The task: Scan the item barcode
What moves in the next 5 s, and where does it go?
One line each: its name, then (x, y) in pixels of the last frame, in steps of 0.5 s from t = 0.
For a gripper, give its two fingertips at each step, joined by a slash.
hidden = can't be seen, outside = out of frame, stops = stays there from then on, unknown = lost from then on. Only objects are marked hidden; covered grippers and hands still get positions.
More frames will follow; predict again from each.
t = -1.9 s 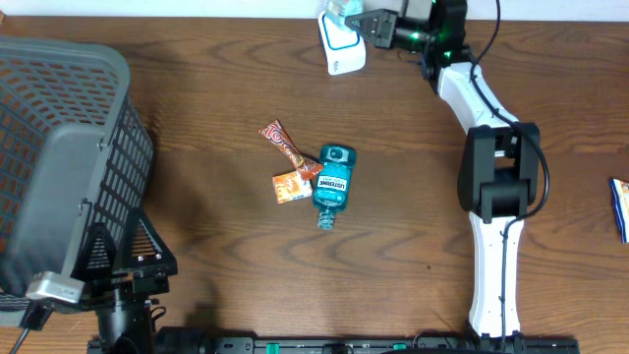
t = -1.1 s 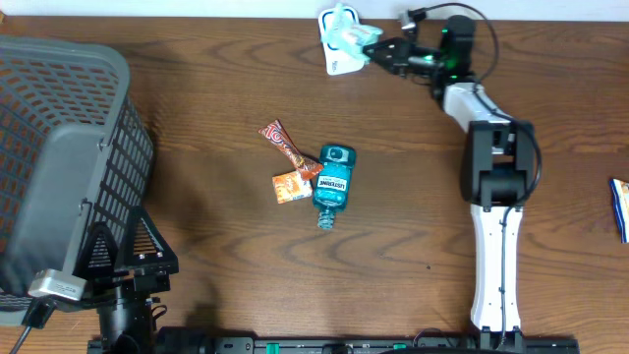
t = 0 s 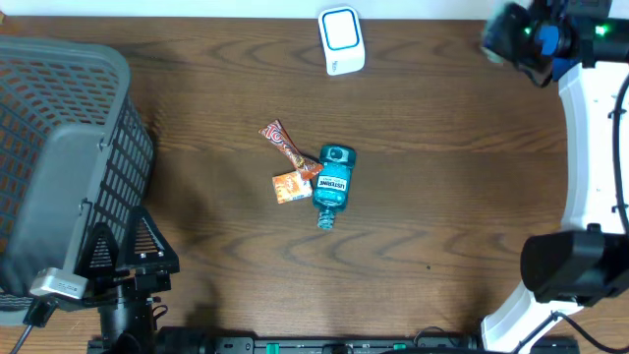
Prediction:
pale green wipes packet: (497, 37) (588, 164) stops
teal mouthwash bottle: (333, 184) (333, 184) (333, 184) (333, 184) (333, 184) (333, 184) (334, 187) (339, 194) (345, 196) (335, 207) (331, 214)
red candy bar: (290, 149) (290, 149) (290, 149) (290, 149) (290, 149) (288, 147) (277, 134) stops
small orange and white pack: (292, 186) (292, 186) (292, 186) (292, 186) (292, 186) (292, 186) (292, 186) (292, 186) (292, 186) (274, 193) (266, 196)
robot's left gripper: (103, 221)/(139, 208) (103, 221)/(135, 208) (105, 219)/(137, 204) (102, 218)/(133, 201) (106, 218)/(137, 199) (115, 221)/(146, 199) (125, 220)/(156, 198) (129, 220)/(161, 198) (132, 224)/(164, 201) (133, 225)/(165, 202) (135, 229)/(168, 204)
robot's right gripper: (513, 42)/(513, 42) outside (608, 165)/(608, 165) (549, 99)/(569, 114) (372, 122)/(416, 134) (313, 169)/(359, 170) (323, 179)/(350, 179) (325, 189)/(349, 188) (330, 190)/(352, 189) (320, 206)/(334, 200) (328, 209)/(331, 207)

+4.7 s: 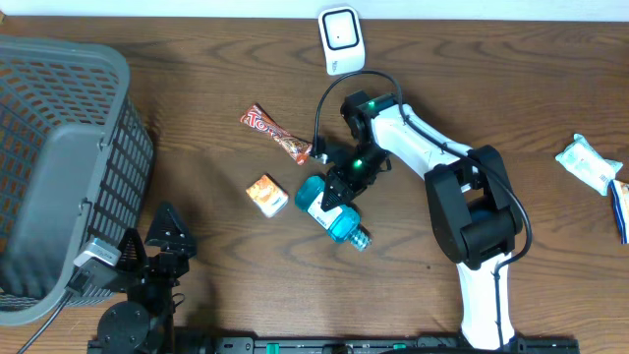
teal mouthwash bottle: (331, 211) (331, 215) (328, 222) (318, 234) (314, 239) (316, 239) (316, 237) (328, 219) (366, 194) (391, 183) (385, 182)
robot's right gripper: (327, 207)/(329, 206) (327, 210)/(330, 208) (330, 208)/(332, 207) (332, 203)/(340, 200) (313, 239)/(327, 225) (297, 260)/(319, 225) (303, 247)/(317, 227) (315, 208)/(331, 199) (354, 182)/(372, 178) (388, 164)/(393, 163) (369, 169)/(383, 166)

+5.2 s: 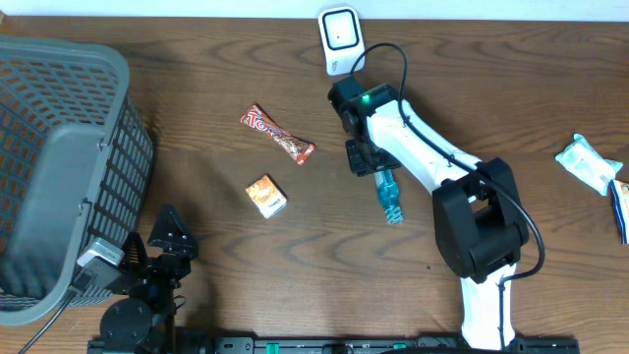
teal mouthwash bottle: (384, 182) (384, 182) (384, 182) (384, 182) (384, 182) (384, 182) (383, 183) (358, 193) (337, 203) (340, 208) (345, 200)
robot's right gripper: (370, 170)/(388, 165) (371, 171)/(395, 166) (371, 159)/(406, 156) (372, 192)/(404, 190) (373, 195)/(397, 193) (377, 196)/(393, 194) (381, 196)/(392, 194) (351, 210)/(361, 207) (334, 208)/(339, 205) (336, 209)/(342, 205) (337, 204)/(344, 202)

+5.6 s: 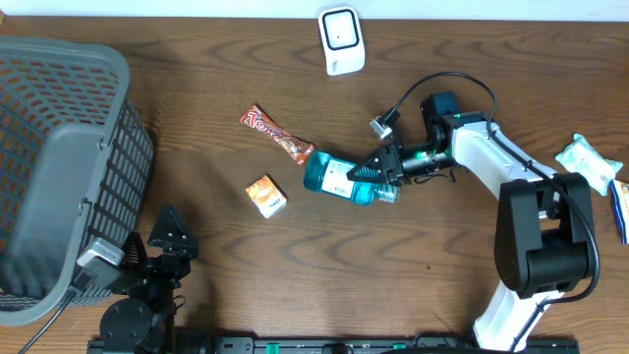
teal mouthwash bottle: (348, 179) (352, 152) (361, 140) (363, 147) (365, 148) (360, 145) (348, 132) (344, 107) (346, 79) (342, 54) (337, 29)
robot's right gripper: (349, 176)/(353, 178) (352, 149)/(358, 148) (357, 149)/(367, 146) (355, 166)/(373, 158) (368, 169)/(375, 165) (355, 167)/(363, 164) (341, 147)/(346, 144) (342, 136)/(348, 132) (351, 78)/(361, 70) (359, 47)/(369, 39) (357, 40)/(365, 31)

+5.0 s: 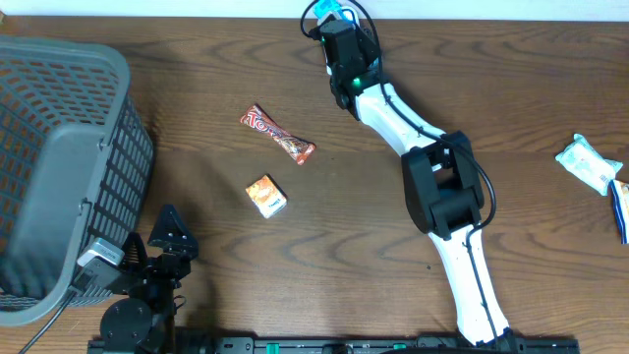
pale green wipes packet: (588, 164) (588, 164) (588, 164) (588, 164) (595, 175) (598, 180) stops
teal mouthwash bottle: (337, 29) (366, 28) (391, 51) hidden (585, 129) stops
red candy bar: (277, 134) (277, 134) (277, 134) (277, 134) (277, 134) (277, 134) (277, 134) (277, 134) (277, 134) (278, 138) (283, 152)
robot's right gripper: (357, 40)/(365, 31) (384, 48)/(394, 40) (412, 76)/(423, 70) (534, 119)/(547, 118) (564, 129)/(611, 143) (494, 43)/(544, 56) (312, 108)/(350, 85) (278, 146)/(304, 114) (271, 140)/(292, 112) (273, 143)/(285, 128) (272, 160)/(272, 160)

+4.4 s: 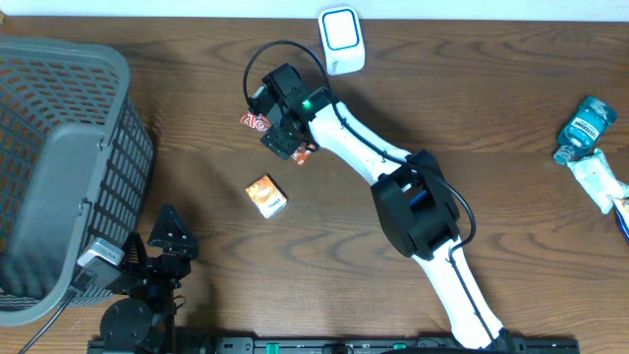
red candy bar: (277, 134) (281, 155) (292, 140) (297, 137) (300, 143) (305, 151) (340, 144) (351, 103) (354, 60) (354, 58) (364, 59)
robot's right gripper: (272, 146)/(290, 123) (278, 159)/(278, 159) (286, 133)/(286, 133) (294, 144)/(294, 144) (296, 149)/(296, 149) (300, 157)/(300, 157) (339, 153)/(339, 153) (359, 81)/(359, 81) (357, 55)/(357, 55) (353, 63)/(353, 63) (360, 63)/(360, 63)

